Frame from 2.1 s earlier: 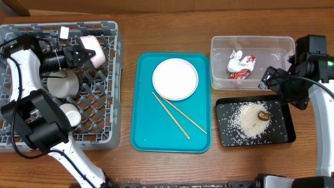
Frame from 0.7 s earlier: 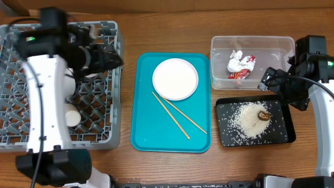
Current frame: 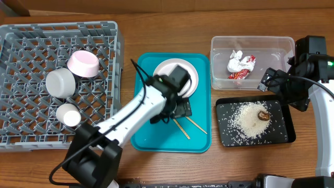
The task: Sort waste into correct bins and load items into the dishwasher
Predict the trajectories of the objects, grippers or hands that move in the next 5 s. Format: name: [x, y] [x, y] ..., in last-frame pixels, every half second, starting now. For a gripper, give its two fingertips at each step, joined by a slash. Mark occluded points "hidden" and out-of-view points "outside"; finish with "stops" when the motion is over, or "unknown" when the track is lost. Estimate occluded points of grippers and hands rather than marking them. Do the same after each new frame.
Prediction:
wooden chopstick: [171, 115] [171, 115] [171, 115] [158, 117] [135, 83] [109, 80] hidden hidden hidden hidden hidden
wooden chopstick: [183, 114] [183, 114] [183, 114] [183, 114] [183, 114] [183, 114] [183, 114] [182, 116] [166, 118] [127, 96] [100, 80]
pale pink plate: [175, 79] [175, 79] [175, 79] [175, 79] [175, 79] [175, 79] [175, 79] [175, 79] [181, 75] stops
robot's left gripper: [160, 120]/[185, 114] [153, 126]/[175, 122] [156, 123]/[178, 118] [157, 126]/[159, 125] [142, 95]/[142, 95] [105, 85]/[105, 85] [124, 89]/[139, 87] [174, 116]/[188, 114] [169, 118]/[169, 118] [120, 84]/[121, 84] [97, 76]/[109, 76]

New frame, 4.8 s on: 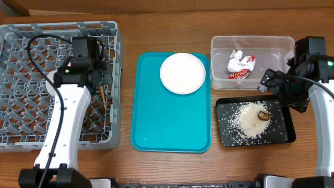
pale pink plate: [183, 74] [183, 74] [178, 76] [156, 84] [144, 69] [115, 66] [109, 69] [109, 73] stops
robot's left gripper: [99, 75]/[102, 74] [123, 75]/[140, 77] [175, 87]/[192, 98] [175, 102]/[175, 102] [162, 62]/[162, 62] [116, 56]/[116, 56] [93, 70]/[108, 60] [79, 100]/[107, 91] [90, 112]/[121, 112] [87, 137]/[119, 138] [87, 138]/[119, 139]
robot's right gripper: [259, 92]/[287, 105] [259, 92]/[287, 105] [259, 92]/[287, 105] [259, 92]/[287, 105] [259, 92]/[287, 105] [259, 92]/[287, 105] [248, 83]/[273, 94] [226, 79]/[252, 81] [242, 98]/[272, 100] [246, 114]/[276, 115] [253, 108]/[284, 108]

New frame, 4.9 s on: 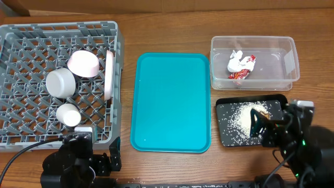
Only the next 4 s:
robot's left gripper: [87, 138]/[119, 139] [87, 138]/[119, 139] [87, 138]/[119, 139] [87, 138]/[119, 139] [88, 127]/[119, 128] [96, 104]/[126, 107] [101, 109]/[129, 112] stops
robot's right gripper: [252, 110]/[283, 111] [247, 103]/[276, 99] [240, 107]/[267, 105] stops

